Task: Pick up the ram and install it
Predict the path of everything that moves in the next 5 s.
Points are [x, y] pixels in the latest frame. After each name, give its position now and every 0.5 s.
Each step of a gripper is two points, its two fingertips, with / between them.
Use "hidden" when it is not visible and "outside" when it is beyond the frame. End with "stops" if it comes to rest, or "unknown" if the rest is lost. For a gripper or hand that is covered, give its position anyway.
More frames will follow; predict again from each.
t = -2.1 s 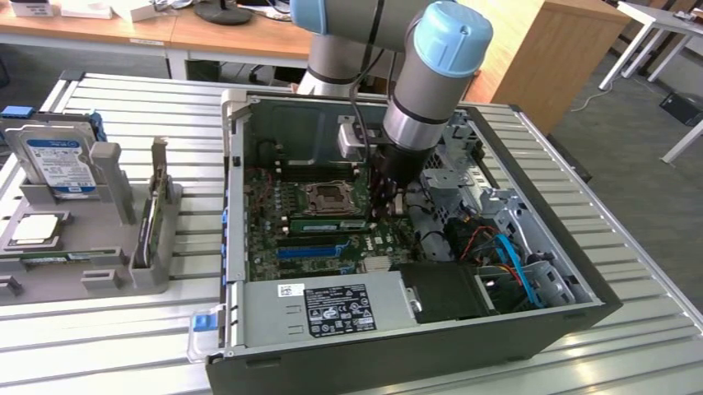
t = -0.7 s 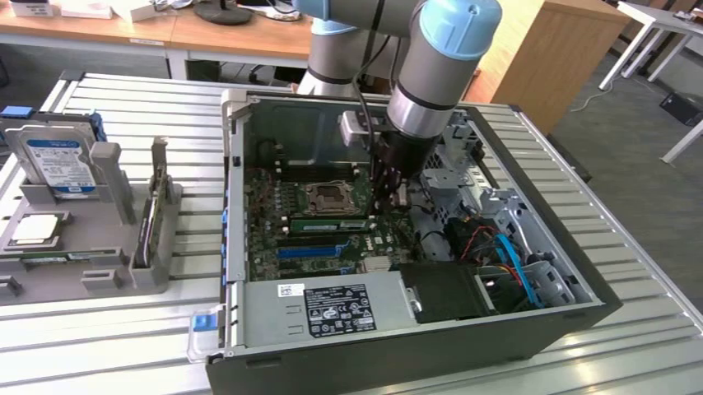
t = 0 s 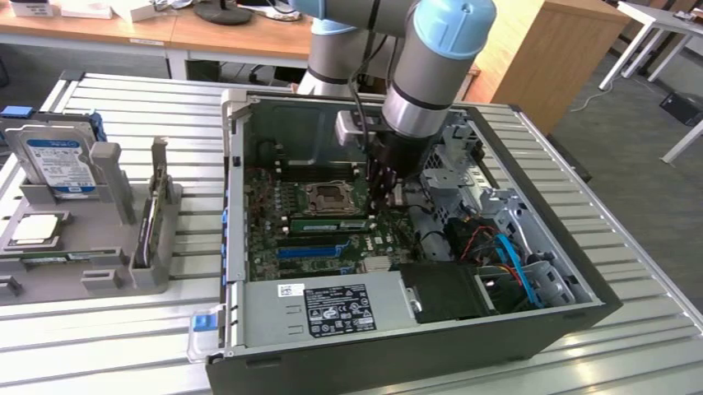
black robot gripper: [372, 213]/[372, 207] [363, 214]/[363, 208] [354, 215]/[354, 209] [343, 216]/[343, 210] [334, 216]/[334, 211] [328, 216]/[328, 211] [324, 216]/[324, 211] [318, 216]/[318, 211] stops

